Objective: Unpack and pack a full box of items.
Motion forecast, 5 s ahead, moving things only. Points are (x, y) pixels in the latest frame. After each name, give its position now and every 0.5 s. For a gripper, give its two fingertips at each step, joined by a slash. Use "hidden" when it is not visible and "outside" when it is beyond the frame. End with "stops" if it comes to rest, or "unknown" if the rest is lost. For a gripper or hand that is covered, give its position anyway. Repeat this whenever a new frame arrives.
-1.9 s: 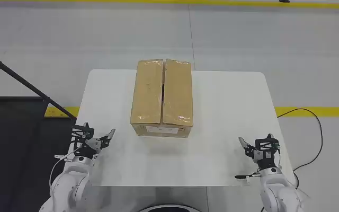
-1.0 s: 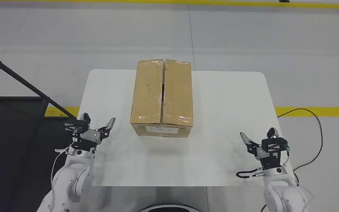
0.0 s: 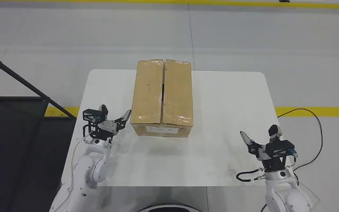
brown cardboard box: (162, 99) (167, 99) (173, 99) (175, 99) (176, 99) (177, 99) (177, 99) (177, 99) (177, 99) (175, 97) (173, 95)
robot's left gripper: (100, 106)/(131, 111) (115, 105)/(144, 113) (131, 106)/(159, 121) (125, 111)/(152, 128) (139, 110)/(165, 130) (142, 110)/(168, 131) (102, 106)/(133, 119) (93, 109)/(125, 119) (93, 109)/(125, 119) (89, 110)/(121, 119) (84, 111)/(116, 118)
robot's right gripper: (238, 132)/(275, 125) (238, 132)/(275, 125) (238, 132)/(275, 125) (238, 132)/(275, 125) (238, 132)/(275, 125) (238, 132)/(275, 125) (226, 124)/(253, 118) (220, 112)/(239, 112) (218, 107)/(227, 112) (217, 95)/(219, 105) (214, 85)/(216, 97)

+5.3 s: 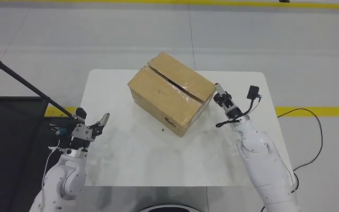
brown cardboard box: (172, 94) (173, 95) (175, 96) (177, 96) (180, 100) (184, 103) stops
clear tape strip: hidden hidden hidden hidden hidden (145, 83) (144, 85) (144, 84) (141, 87) (131, 95) (121, 103)
robot's left gripper: (76, 109)/(109, 114) (83, 80)/(114, 87) (108, 67)/(135, 80) (119, 69)/(143, 86) (122, 80)/(146, 99) (129, 93)/(153, 114) (112, 89)/(139, 106) (121, 79)/(147, 96) (113, 73)/(142, 86) (88, 85)/(123, 94) (87, 102)/(120, 110)
robot's right gripper: (216, 84)/(218, 94) (239, 106)/(241, 107) (250, 117)/(253, 121) (247, 117)/(250, 120) (248, 118)/(250, 121) (249, 120)/(251, 123) (250, 123)/(252, 125) (258, 128)/(259, 131) (259, 126)/(259, 130) (249, 118)/(250, 121) (244, 115)/(245, 118)

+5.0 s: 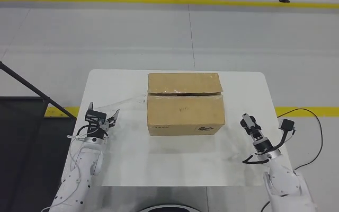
brown cardboard box: (185, 104) (185, 104) (185, 104) (185, 104) (185, 104) (185, 104) (185, 104) (185, 104) (179, 106) stops
clear tape strip: (121, 103) (125, 102) (122, 98) (118, 100) (118, 103) (120, 104) (118, 105) (118, 105) (114, 104) stops
robot's left gripper: (87, 102)/(120, 110) (99, 98)/(129, 110) (90, 85)/(121, 95) (76, 90)/(110, 96) (86, 101)/(117, 108) (87, 105)/(119, 110) (78, 110)/(113, 120) (46, 116)/(82, 120) (47, 116)/(82, 119) (47, 116)/(82, 119) (60, 109)/(89, 113)
robot's right gripper: (244, 115)/(245, 118) (245, 114)/(246, 118) (250, 117)/(251, 121) (246, 113)/(248, 117) (245, 113)/(247, 116) (243, 112)/(246, 117) (244, 91)/(244, 102) (222, 89)/(221, 99) (221, 95)/(216, 102) (222, 95)/(221, 100) (236, 93)/(224, 99)

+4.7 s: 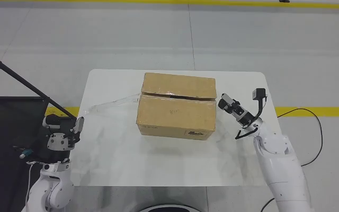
brown cardboard box: (177, 107) (177, 107) (177, 107) (177, 107) (176, 113) (176, 114) (176, 114) (176, 114) (176, 114) (177, 107) (177, 107)
robot's left gripper: (48, 116)/(83, 119) (68, 104)/(89, 107) (72, 105)/(91, 109) (81, 105)/(100, 112) (102, 114)/(124, 129) (118, 126)/(141, 146) (118, 125)/(142, 145) (118, 125)/(142, 145) (118, 125)/(142, 145) (118, 125)/(142, 145) (124, 127)/(144, 146)
robot's right gripper: (223, 94)/(221, 100) (238, 96)/(221, 103) (229, 94)/(213, 102) (245, 107)/(215, 111) (222, 142)/(207, 138) (223, 129)/(208, 127) (231, 111)/(211, 115) (213, 93)/(203, 106) (216, 66)/(208, 83) (210, 52)/(206, 68) (212, 48)/(208, 65)

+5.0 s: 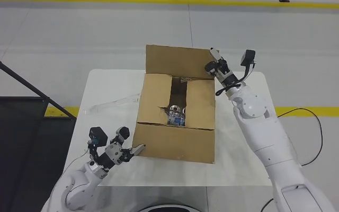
brown cardboard box: (177, 107) (177, 107) (178, 107) (177, 109) (176, 112) (176, 115) (176, 112) stops
robot's left gripper: (124, 127)/(144, 146) (136, 135)/(146, 149) (147, 141)/(148, 143) (149, 145)/(149, 145) (145, 145)/(150, 153) (137, 145)/(147, 156) (127, 134)/(136, 148) (109, 126)/(120, 139) (108, 127)/(119, 139) (103, 127)/(114, 138) (79, 128)/(87, 135)
robot's right gripper: (212, 48)/(208, 65) (205, 45)/(206, 61) (201, 46)/(204, 61) (198, 45)/(202, 61) (192, 47)/(197, 63) (189, 51)/(197, 68) (186, 46)/(185, 62) (166, 84)/(174, 95) (156, 83)/(162, 98) (139, 68)/(144, 85) (111, 81)/(128, 92)

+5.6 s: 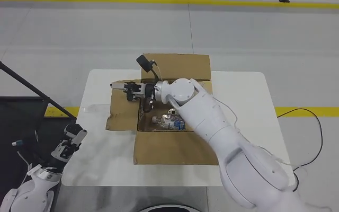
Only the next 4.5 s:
robot's left gripper: (75, 125)/(84, 132) (61, 104)/(70, 113) (106, 92)/(123, 109) (142, 94)/(164, 112) (144, 96)/(167, 114) (174, 110)/(195, 111) (185, 112)/(205, 108) (190, 104)/(210, 101) (210, 94)/(233, 93) (222, 105)/(248, 106)
robot's right gripper: (111, 84)/(129, 94) (137, 64)/(144, 71) (183, 59)/(178, 60) (214, 67)/(207, 67) (214, 67)/(207, 67) (241, 88)/(231, 73) (249, 93)/(238, 77) (252, 93)/(241, 76) (281, 99)/(269, 80) (299, 112)/(285, 92)

